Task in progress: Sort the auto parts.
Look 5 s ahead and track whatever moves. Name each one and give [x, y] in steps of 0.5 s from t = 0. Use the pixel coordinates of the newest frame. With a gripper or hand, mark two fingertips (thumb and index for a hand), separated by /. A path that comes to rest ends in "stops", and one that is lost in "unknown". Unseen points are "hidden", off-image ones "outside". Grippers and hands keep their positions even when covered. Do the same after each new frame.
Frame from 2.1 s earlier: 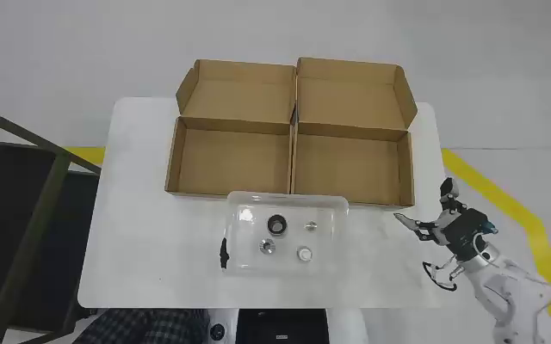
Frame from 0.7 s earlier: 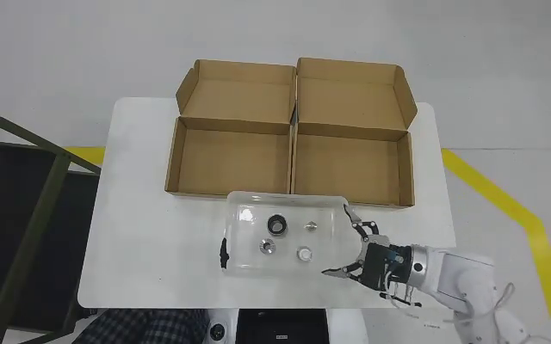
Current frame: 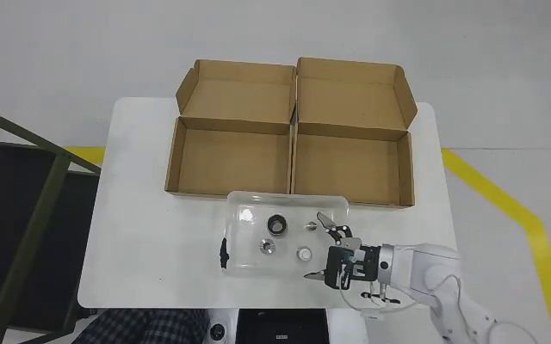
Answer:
white dropper bottle: [304, 254] [304, 254] [304, 253] [303, 251] [301, 248] [301, 231] [312, 211] [318, 200] [312, 187] [309, 166] [307, 154]
robot's right gripper: [305, 279]/[315, 217] [303, 275]/[312, 218] [301, 272]/[305, 227] [296, 260]/[298, 242] [293, 260]/[295, 241] [287, 246]/[291, 223] [312, 215]/[319, 190] [314, 213]/[321, 188] [302, 199]/[309, 178] [305, 165]/[315, 148] [297, 160]/[306, 146]

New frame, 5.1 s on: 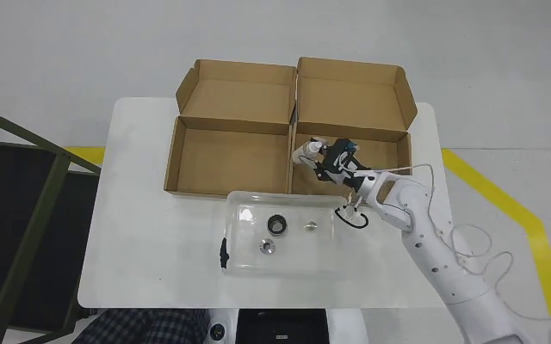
robot's right gripper: [299, 157]/[308, 144] [304, 150]/[313, 136] [302, 150]/[311, 137] [298, 159]/[313, 138] [304, 171]/[333, 127] [309, 210]/[332, 153] [307, 254]/[323, 192] [306, 264]/[316, 206] [306, 255]/[314, 209] [308, 246]/[312, 215] [307, 235]/[310, 218]

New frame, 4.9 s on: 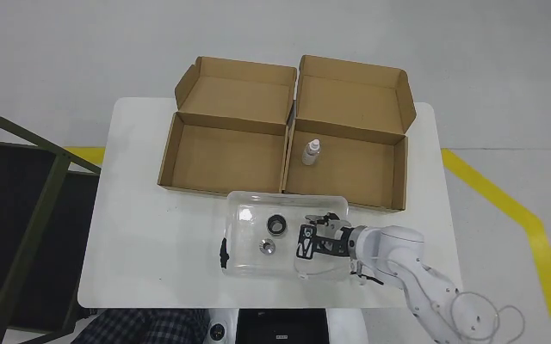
yellowish bottle with silver cap: [311, 226] [307, 227] [300, 228] [298, 221] [306, 204] [316, 191] [324, 181] [321, 178] [333, 171] [341, 163] [337, 159]
robot's right gripper: [307, 238]/[310, 216] [304, 231]/[305, 226] [298, 231]/[299, 225] [296, 224]/[297, 219] [304, 207]/[306, 201] [315, 196]/[318, 190] [324, 186]/[327, 179] [319, 184]/[322, 178] [334, 171]/[337, 166] [336, 165]/[339, 161] [333, 163]/[334, 159]

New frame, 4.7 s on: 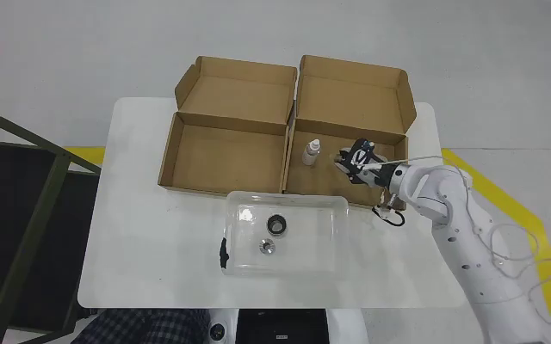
yellowish bottle with silver cap: [339, 160] [336, 159] [334, 164] [332, 168] [343, 193] [343, 199] stops
robot's right gripper: [335, 162]/[338, 158] [332, 163]/[334, 159] [329, 162]/[331, 156] [322, 164]/[329, 148] [322, 168]/[332, 145] [319, 196]/[333, 161] [293, 240]/[300, 199] [281, 252]/[285, 206] [274, 244]/[279, 204] [271, 240]/[275, 207] [269, 237]/[271, 214]

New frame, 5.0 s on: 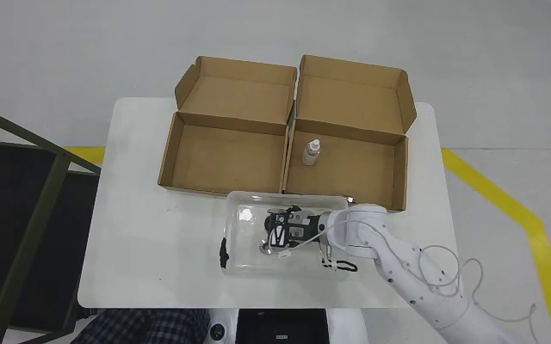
black cylindrical sleeve: [274, 224] [273, 223] [276, 210] [292, 197] [301, 190] [305, 185] [296, 183] [277, 177] [258, 167] stops
human hand: outside outside outside outside outside outside outside outside [48, 340]/[92, 326] [55, 337]/[98, 323] [62, 334]/[103, 321]
robot's right gripper: [269, 237]/[271, 214] [268, 235]/[270, 211] [271, 224]/[275, 197] [284, 212]/[290, 182] [293, 205]/[301, 173] [298, 200]/[307, 168] [287, 201]/[295, 169] [268, 187]/[275, 160] [253, 179]/[259, 155] stops

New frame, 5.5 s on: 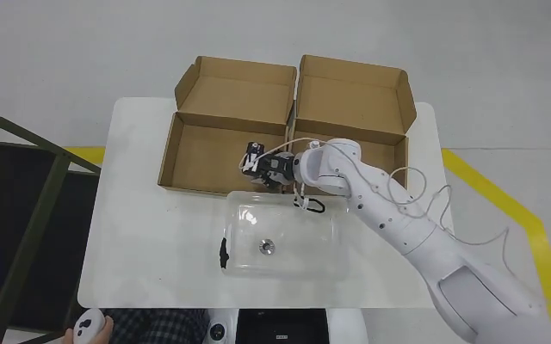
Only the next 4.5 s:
round silver metal part: [267, 247] [267, 247] [267, 247] [267, 247] [267, 247] [265, 246] [263, 239] [266, 217] [281, 193] [300, 175]
human hand: [69, 331]/[108, 318] [48, 341]/[92, 325] outside outside outside outside outside outside outside outside
robot's right gripper: [253, 184]/[260, 155] [243, 186]/[252, 141] [254, 230]/[258, 185] [272, 257]/[272, 211] [271, 265]/[269, 222] [262, 260]/[261, 229] [256, 250]/[254, 236] [258, 228]/[258, 211] [271, 202]/[274, 183] [288, 184]/[293, 164]

